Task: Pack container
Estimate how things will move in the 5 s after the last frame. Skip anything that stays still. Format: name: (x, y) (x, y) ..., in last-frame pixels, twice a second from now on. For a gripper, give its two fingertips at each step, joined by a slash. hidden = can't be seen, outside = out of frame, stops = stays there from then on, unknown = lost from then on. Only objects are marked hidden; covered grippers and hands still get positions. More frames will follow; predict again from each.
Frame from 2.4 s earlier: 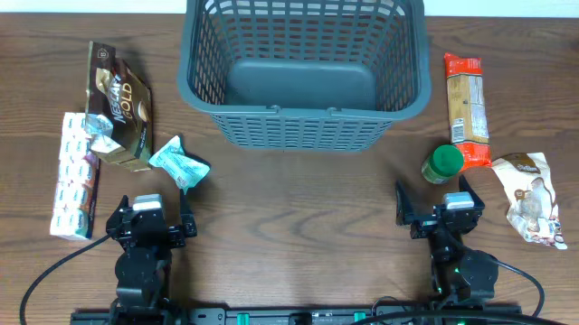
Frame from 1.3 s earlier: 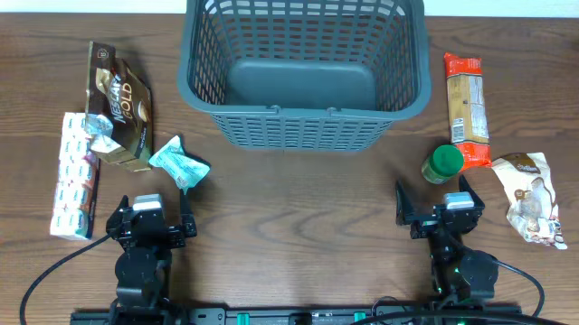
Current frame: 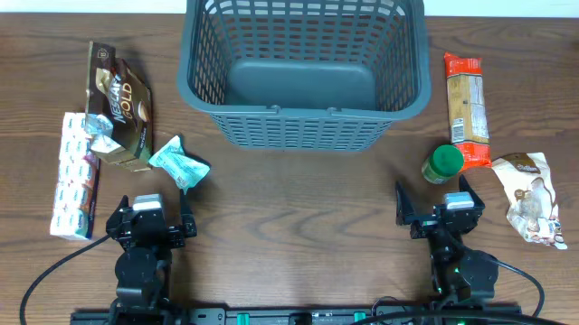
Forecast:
brown Nescafe Gold coffee bag: (119, 107) (119, 107) (119, 107) (119, 107) (119, 107) (119, 107) (119, 107) (123, 109) (128, 111) (115, 90) (68, 23)
left gripper: (124, 196)/(183, 190) (124, 196)/(183, 190) (109, 200)/(182, 188) (104, 156)/(155, 161) (100, 111)/(128, 134) (98, 76)/(108, 112) (116, 79)/(121, 114) (130, 86)/(138, 120) (125, 88)/(128, 121) (109, 72)/(112, 105) (54, 20)/(61, 54)

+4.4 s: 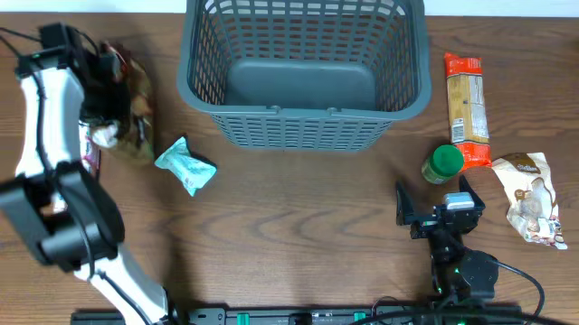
brown Nescafe Gold coffee bag: (125, 104) (77, 36) (149, 5) (201, 27) (254, 48) (306, 70) stops
left gripper: (119, 82)/(122, 115) (65, 31)/(71, 64) (134, 2)/(136, 27) (188, 17)/(185, 43) (241, 33)/(233, 58) (295, 49)/(282, 74) (178, 26)/(180, 61) (61, 76)/(76, 117) (67, 125)/(87, 149) (66, 165)/(107, 169) (60, 165)/(106, 168)

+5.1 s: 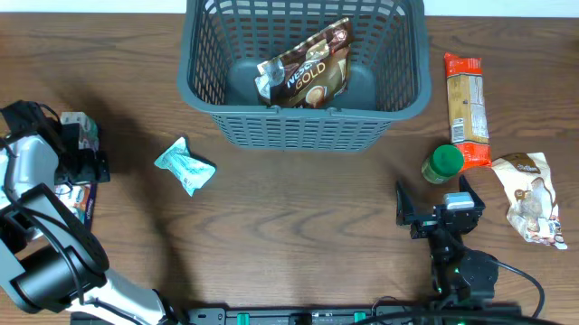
brown Nescafe Gold coffee bag: (306, 70) (306, 70) (306, 70) (306, 70) (306, 70) (306, 70) (306, 70) (298, 73) (286, 75) (276, 72) (270, 70)
long multicolored tissue multipack: (73, 174) (65, 176) (66, 176) (65, 174) (25, 82) (72, 14) (246, 24) (318, 46) (312, 67) (312, 92) (313, 107)
left gripper: (60, 164)/(105, 167) (51, 164)/(85, 167) (50, 164)/(85, 166) (48, 160)/(83, 163) (10, 84)/(44, 87) (114, 19)/(133, 41) (247, 23)/(258, 51) (297, 40)/(307, 68) (296, 49)/(303, 79) (300, 48)/(296, 85) (266, 49)/(262, 89)

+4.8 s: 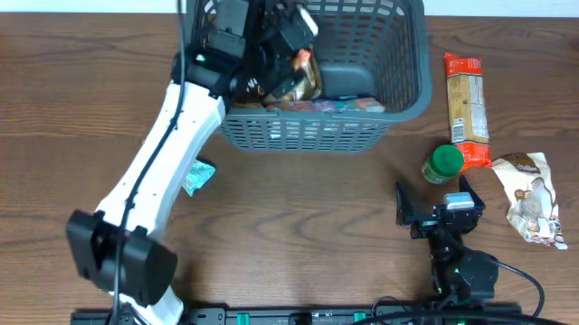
small teal packet: (185, 166) (185, 166) (185, 166) (185, 166) (186, 166) (186, 167) (181, 158) (156, 111) (130, 64) (215, 37) (307, 24)
left gripper: (302, 47)/(291, 88) (212, 52)/(217, 89) (121, 58)/(143, 90) (162, 104)/(151, 143) (195, 142)/(160, 186) (197, 147)/(166, 187) (192, 143)/(169, 178) (159, 101)/(156, 135) (126, 59)/(143, 92) (209, 37)/(214, 70) (300, 28)/(292, 58)

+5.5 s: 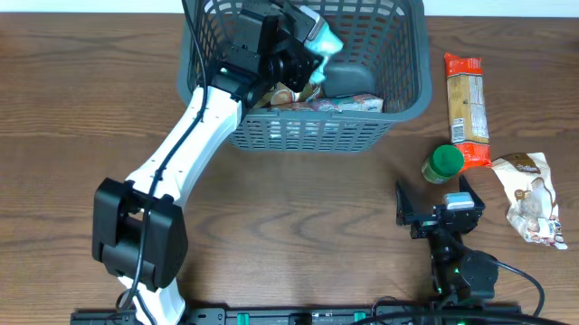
small teal packet: (318, 47) (345, 82) stops
left gripper: (312, 43)/(311, 69) (270, 33)/(276, 71) (113, 5)/(125, 32) outside outside outside outside outside outside outside outside
right gripper: (398, 181)/(462, 176) (398, 181)/(462, 176) (398, 181)/(462, 176) (399, 181)/(464, 176) (414, 176)/(482, 176) (473, 149)/(542, 167) (524, 90)/(573, 114) (494, 87)/(555, 95) (470, 115)/(527, 122) (440, 131)/(495, 139) (423, 148)/(480, 156)

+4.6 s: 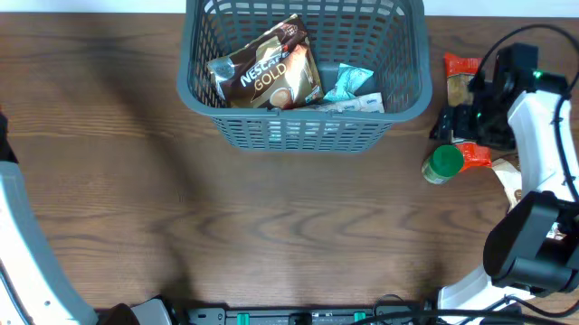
green-lidded jar: (442, 164) (442, 164) (442, 164) (442, 164) (442, 164) (440, 165) (439, 165) (441, 154) (448, 136) hidden hidden
right gripper: (434, 135)/(489, 143) (421, 151)/(478, 160) (421, 155)/(478, 162) (414, 154)/(472, 160) (409, 154)/(466, 160) (412, 159)/(463, 164) (414, 164)/(461, 168) (420, 153)/(463, 157) (429, 132)/(469, 136) (402, 88)/(440, 96) (359, 45)/(396, 57)

